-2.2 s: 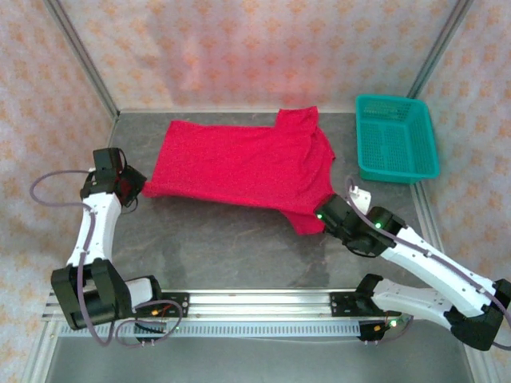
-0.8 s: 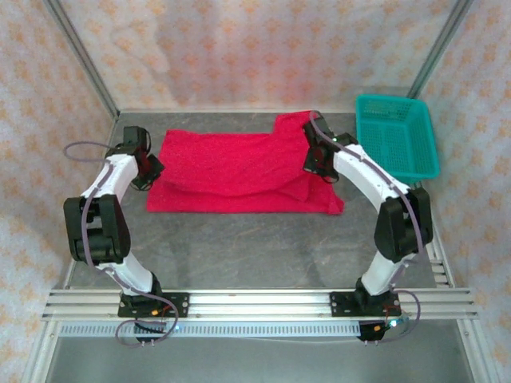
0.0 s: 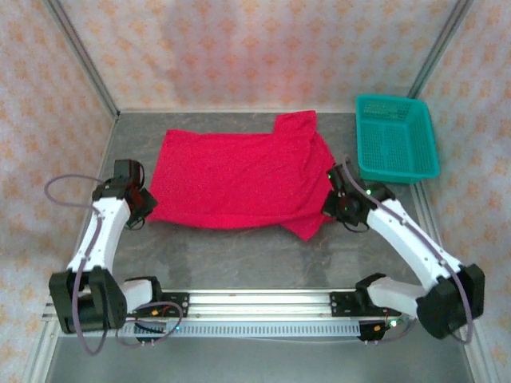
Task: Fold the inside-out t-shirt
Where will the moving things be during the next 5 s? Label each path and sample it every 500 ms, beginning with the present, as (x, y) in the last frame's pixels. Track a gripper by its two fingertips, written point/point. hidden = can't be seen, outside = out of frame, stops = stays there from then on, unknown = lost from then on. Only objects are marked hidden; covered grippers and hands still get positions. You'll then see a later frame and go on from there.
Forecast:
robot's left gripper: (143, 212)/(143, 212) (150, 185)/(150, 184) (154, 181)/(154, 181) (145, 171)/(158, 164) (176, 188)/(190, 182) (177, 191)/(190, 185) (177, 191)/(190, 184) (179, 185)/(191, 178) (172, 191)/(183, 183) (160, 191)/(171, 183) (187, 173)/(200, 166)
robot's right gripper: (334, 212)/(334, 212) (328, 179)/(328, 179) (324, 173)/(324, 173) (316, 153)/(328, 157) (300, 189)/(311, 194) (300, 186)/(300, 186) (281, 150)/(282, 151) (287, 155)/(299, 158) (312, 198)/(323, 204) (326, 207)/(338, 214) (305, 172)/(317, 179)

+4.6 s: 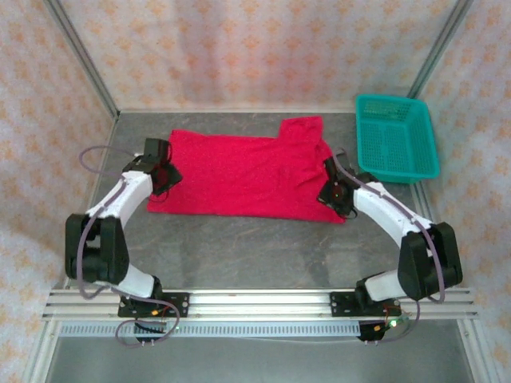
red t-shirt: (251, 176) (251, 176) (255, 181) (254, 193) stops
robot's left gripper: (162, 186)/(174, 177) (187, 175)/(200, 169) (173, 206)/(185, 199) (161, 213)/(176, 205) (177, 134)/(189, 129) (177, 141)/(188, 137) (178, 145)/(178, 145) (164, 151)/(172, 147) (172, 146)/(181, 140) (175, 138)/(182, 134) (182, 140)/(182, 140)
robot's right gripper: (324, 199)/(337, 206) (304, 176)/(316, 182) (314, 209)/(326, 216) (319, 214)/(334, 221) (311, 134)/(327, 141) (318, 133)/(334, 138) (319, 138)/(334, 144) (314, 137)/(325, 142) (320, 135)/(336, 140) (323, 134)/(338, 140) (325, 137)/(325, 137)

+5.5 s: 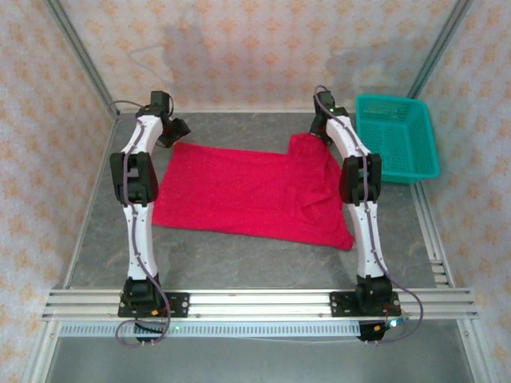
red t-shirt: (254, 193) (254, 193) (254, 192) (252, 191) (250, 197) (250, 203) stops
robot's left gripper: (174, 141)/(185, 134) (170, 149)/(180, 142) (175, 138)/(176, 138) (173, 144)/(173, 144) (160, 152)/(161, 151) (157, 187)/(161, 185) (170, 168)/(184, 161) (177, 181)/(189, 175) (178, 184)/(190, 178) (184, 185)/(195, 180) (189, 182)/(200, 178)
robot's right gripper: (324, 134)/(324, 134) (324, 134)/(324, 134) (324, 134)/(324, 134) (323, 126)/(323, 127) (326, 165)/(326, 165) (323, 203)/(326, 205) (319, 189)/(333, 195) (308, 196)/(314, 198) (299, 206)/(299, 206) (281, 227)/(295, 229) (301, 201)/(319, 206)

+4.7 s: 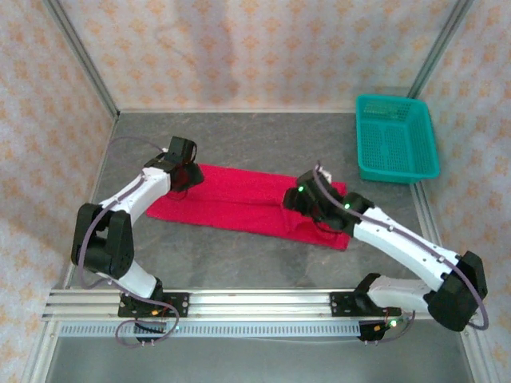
red t-shirt: (250, 203) (250, 203) (250, 203) (250, 204) (252, 206) (252, 206) (252, 206) (251, 206) (253, 205) (264, 206) (267, 205)
robot's left gripper: (186, 182)/(197, 177) (191, 179)/(202, 174) (197, 167)/(208, 162) (187, 186)/(197, 179) (162, 181)/(175, 172) (162, 178)/(176, 170) (163, 179)/(176, 171) (165, 179)/(177, 172) (167, 179)/(179, 173) (184, 180)/(195, 175) (200, 186)/(210, 181)
robot's right gripper: (290, 198)/(309, 204) (291, 217)/(308, 220) (292, 209)/(311, 214) (300, 213)/(316, 220) (316, 200)/(343, 211) (319, 208)/(342, 215) (312, 209)/(331, 214) (316, 210)/(340, 216) (320, 209)/(324, 210) (346, 205)/(347, 206) (335, 193)/(335, 193)

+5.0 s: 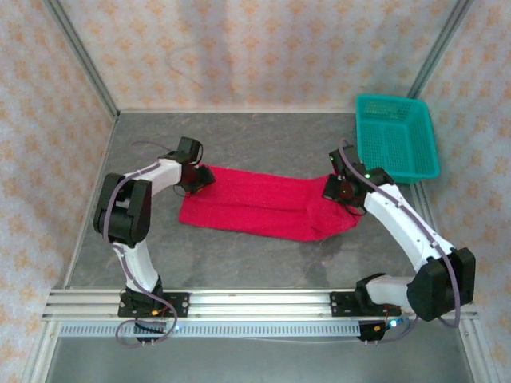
red t-shirt: (267, 205) (238, 200) (230, 199) (230, 199) (230, 199) (230, 199) (230, 199) (230, 199) (231, 199) (233, 200) (236, 209)
robot's left gripper: (201, 186)/(210, 181) (170, 180)/(178, 172) (166, 188)/(174, 179) (172, 177)/(181, 169) (251, 191)/(261, 187) (205, 199)/(214, 192) (177, 191)/(187, 184) (235, 202)/(245, 197) (194, 200)/(203, 194) (203, 192)/(213, 187) (228, 181)/(239, 179)
robot's right gripper: (335, 193)/(336, 194) (262, 175)/(263, 175) (202, 180)/(216, 180) (244, 181)/(253, 180) (305, 199)/(308, 200) (304, 192)/(307, 193) (278, 176)/(281, 178) (265, 190)/(265, 190) (266, 190)/(267, 191) (270, 188)/(271, 189) (281, 219)/(282, 219)

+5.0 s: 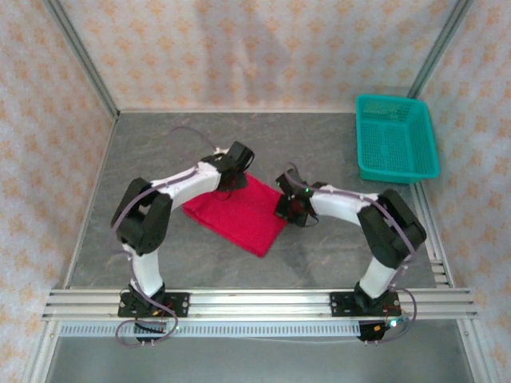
red t-shirt: (236, 209) (239, 212) (242, 215) (246, 217) (246, 217) (246, 217) (246, 216) (245, 214) (243, 208) (250, 161) (256, 148)
robot's left gripper: (227, 183)/(238, 181) (207, 173)/(219, 170) (209, 207)/(218, 203) (227, 183)/(236, 181) (211, 179)/(224, 174) (206, 185)/(219, 180) (208, 185)/(219, 180) (216, 184)/(221, 181) (221, 180)/(222, 180) (222, 124)/(222, 123) (232, 146)/(233, 146)
robot's right gripper: (282, 216)/(283, 216) (273, 204)/(279, 206) (269, 218)/(272, 219) (270, 233)/(277, 235) (279, 193)/(299, 199) (270, 190)/(283, 193) (273, 191)/(278, 192) (273, 191)/(278, 192) (267, 187)/(268, 187) (275, 131)/(275, 131) (277, 163)/(277, 163)

